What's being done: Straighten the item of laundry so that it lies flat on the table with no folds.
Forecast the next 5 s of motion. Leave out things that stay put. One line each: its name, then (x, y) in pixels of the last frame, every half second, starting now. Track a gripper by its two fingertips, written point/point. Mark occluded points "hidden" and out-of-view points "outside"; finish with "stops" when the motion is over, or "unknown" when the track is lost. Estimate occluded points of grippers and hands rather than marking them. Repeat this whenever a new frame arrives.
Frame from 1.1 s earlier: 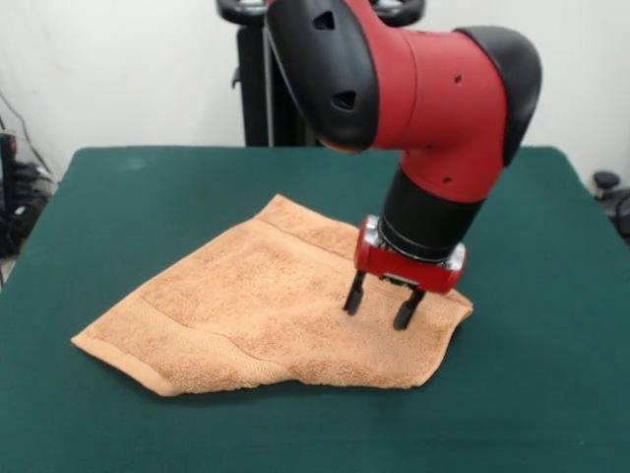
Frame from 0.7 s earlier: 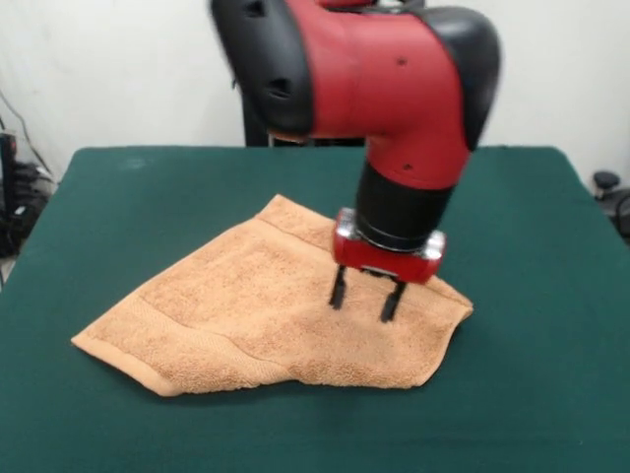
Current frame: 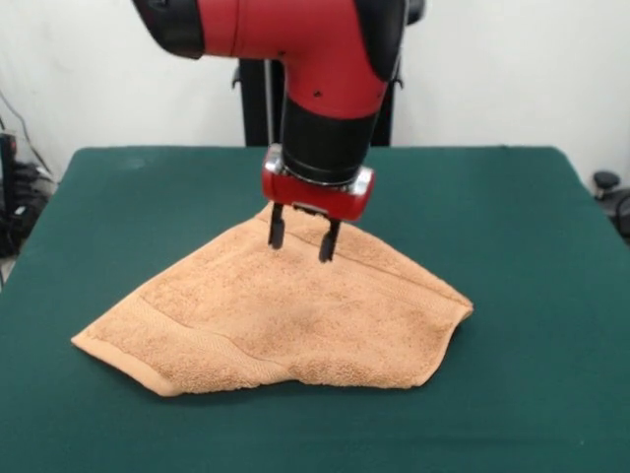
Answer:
orange towel: (283, 310) (283, 310) (283, 310) (283, 310) (283, 310) (283, 311) (283, 311) (283, 311) (283, 310) (282, 296) (297, 273)
gripper: (322, 258)/(286, 248) (364, 260)/(327, 251) (417, 275)/(382, 270) (422, 287)/(387, 283) (420, 307)/(385, 301) (418, 314)/(383, 308) (418, 313)/(383, 306) (417, 312)/(382, 305) (416, 310)/(380, 302) (414, 281)/(380, 275) (409, 231)/(378, 228)

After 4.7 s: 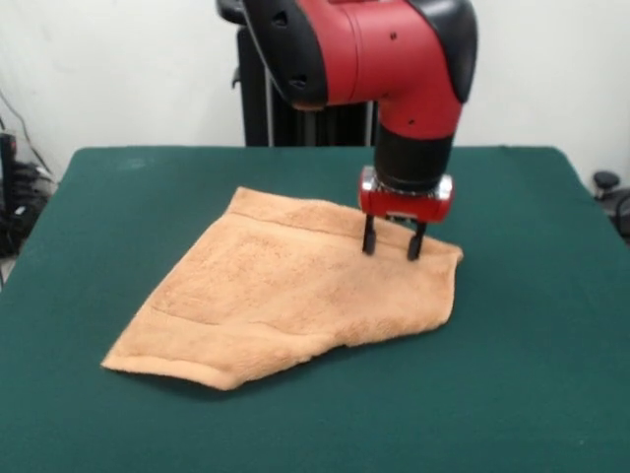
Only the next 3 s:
orange towel: (282, 286) (307, 265) (331, 252) (345, 245) stops
gripper: (410, 258)/(377, 253) (412, 226)/(382, 222) (434, 201)/(405, 199) (440, 198)/(411, 196) (418, 180)/(387, 174) (424, 192)/(390, 186) (421, 242)/(385, 237)

